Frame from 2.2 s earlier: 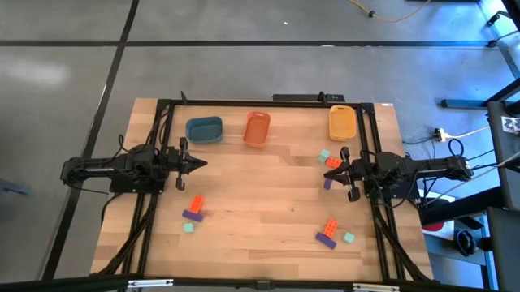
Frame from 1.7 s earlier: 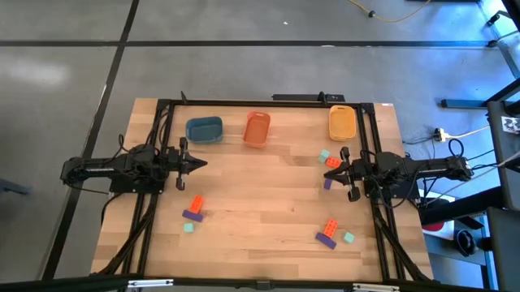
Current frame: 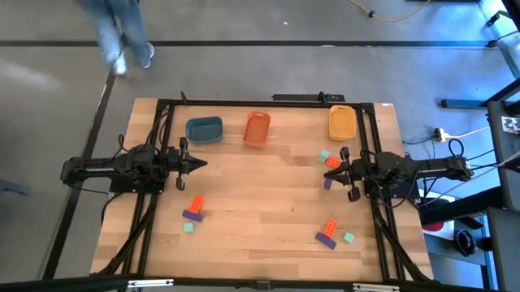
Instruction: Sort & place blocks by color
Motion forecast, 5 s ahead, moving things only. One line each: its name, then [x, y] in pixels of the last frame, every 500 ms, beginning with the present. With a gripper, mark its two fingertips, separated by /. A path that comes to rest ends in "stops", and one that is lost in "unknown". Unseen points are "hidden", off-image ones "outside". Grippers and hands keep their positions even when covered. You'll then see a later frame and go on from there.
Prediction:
robot's left gripper: [207, 164]/[207, 164] [207, 164]/[207, 164] [207, 164]/[207, 164] [207, 164]/[207, 164] [207, 164]/[207, 164] [207, 164]/[207, 164] [204, 160]/[204, 160] [192, 150]/[192, 150] [203, 142]/[203, 149] [218, 151]/[215, 162] [229, 165]/[229, 169]

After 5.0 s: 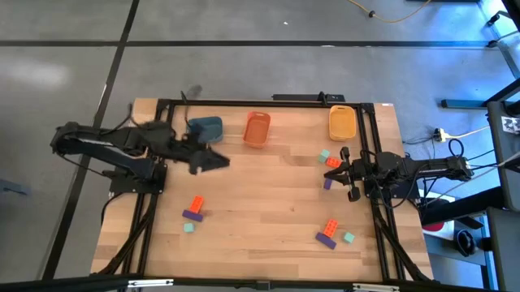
orange toy brick: [197, 204] [197, 204] [197, 204] [197, 204] [196, 205] [196, 205] [196, 202] [206, 154] [209, 139] [205, 135] [201, 132]
robot's left gripper: [229, 165]/[229, 169] [196, 198]/[206, 202] [194, 196]/[205, 201] [190, 199]/[201, 202] [192, 201]/[202, 204] [191, 202]/[202, 205] [194, 202]/[200, 204] [209, 151]/[214, 155] [208, 133]/[208, 139] [211, 134]/[211, 141] [205, 133]/[205, 139]

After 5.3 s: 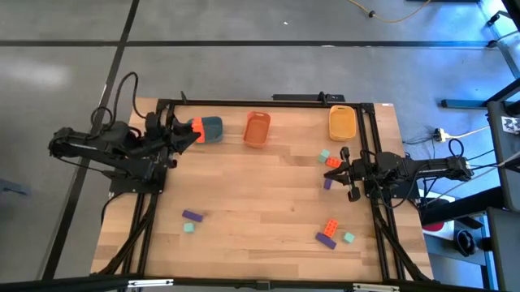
robot's left gripper: [202, 126]/[202, 132] [199, 116]/[204, 120] [200, 122]/[206, 124] [201, 128]/[206, 130] [205, 131]/[211, 133] [204, 130]/[211, 132] [212, 115]/[217, 118] [204, 131]/[202, 138] [200, 127]/[199, 132] [201, 131]/[199, 137] [203, 144]/[203, 145]
robot's right gripper: [324, 177]/[324, 175] [324, 177]/[324, 175] [324, 177]/[324, 175] [324, 177]/[324, 175] [324, 177]/[324, 175] [324, 177]/[324, 175] [324, 177]/[324, 175] [324, 177]/[324, 175] [324, 177]/[324, 175] [332, 169]/[331, 168] [364, 137]/[363, 136]

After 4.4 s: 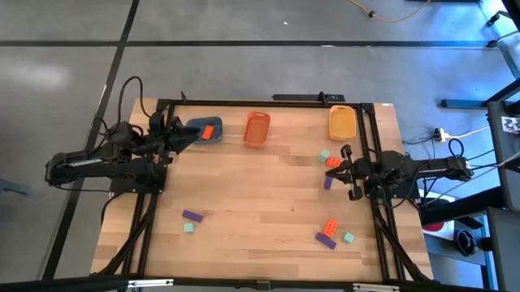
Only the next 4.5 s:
orange toy brick: [334, 163] [334, 163] [334, 163] [334, 163] [334, 163] [334, 163] [338, 163] [340, 156] [304, 151] [276, 149]
robot's left gripper: [201, 130]/[199, 136] [203, 138]/[202, 141] [207, 150]/[207, 150] [206, 146]/[206, 146] [206, 142]/[206, 142] [206, 142]/[206, 142] [205, 141]/[205, 141] [205, 139]/[205, 140] [206, 136]/[204, 143] [213, 142]/[212, 152]
robot's right gripper: [326, 174]/[326, 173] [365, 140]/[364, 138] [329, 148]/[330, 146] [340, 167]/[350, 160] [333, 164]/[341, 157] [331, 168]/[338, 159] [336, 167]/[340, 162] [339, 163]/[344, 158] [295, 148]/[299, 145] [272, 151]/[275, 146]

